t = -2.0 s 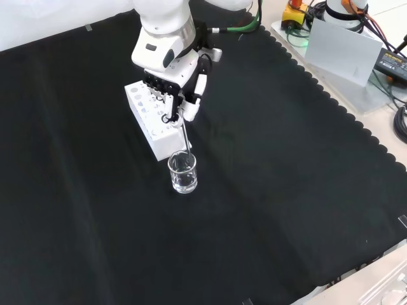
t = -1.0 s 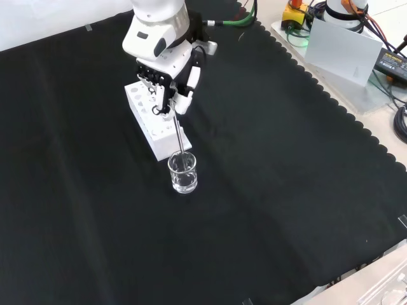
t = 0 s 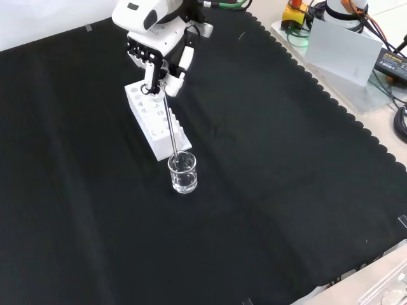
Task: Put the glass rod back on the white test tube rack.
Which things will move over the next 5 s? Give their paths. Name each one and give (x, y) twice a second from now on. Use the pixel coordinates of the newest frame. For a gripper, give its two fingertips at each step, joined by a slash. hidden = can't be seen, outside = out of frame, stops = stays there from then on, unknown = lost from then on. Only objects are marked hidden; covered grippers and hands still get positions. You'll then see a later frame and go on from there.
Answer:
glass rod: (170, 121) (163, 112) (155, 102) (146, 90) (138, 78) (130, 64) (122, 48) (116, 34) (113, 24) (115, 20) (119, 22)
robot gripper: (158, 98)/(170, 93) (150, 87)/(163, 83) (143, 77)/(156, 72) (133, 64)/(146, 60) (125, 49)/(138, 46) (117, 34)/(130, 31) (109, 17)/(122, 14) (103, 4)/(117, 2) (101, 0)/(115, 0) (102, 0)/(116, 0) (107, 0)/(121, 0)

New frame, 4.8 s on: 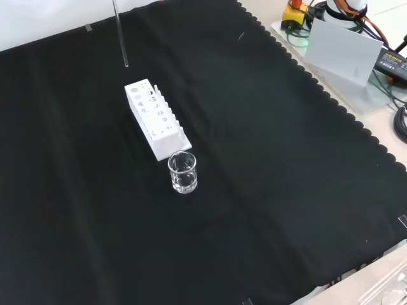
glass rod: (118, 19) (120, 27) (120, 37) (121, 45) (124, 47) (127, 49) (124, 50) (124, 50) (124, 52) (125, 56) (127, 63)
robot gripper: (106, 0)/(120, 0) (108, 0)/(122, 0) (107, 8)/(120, 7) (106, 15)/(119, 13) (109, 18)/(122, 16) (112, 22)/(125, 19) (109, 23)/(122, 20) (109, 22)/(122, 19) (109, 24)/(122, 22) (110, 30)/(123, 27) (112, 39)/(124, 36)

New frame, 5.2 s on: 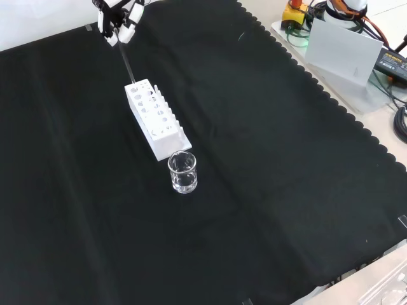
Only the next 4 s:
glass rod: (128, 67) (128, 78) (128, 80) (126, 78) stops
robot gripper: (113, 44)/(124, 40) (111, 57)/(122, 53) (111, 59)/(122, 56) (106, 56)/(125, 52) (98, 52)/(129, 49) (95, 46)/(131, 42) (95, 39)/(132, 35) (95, 34)/(132, 31) (95, 30)/(132, 27)

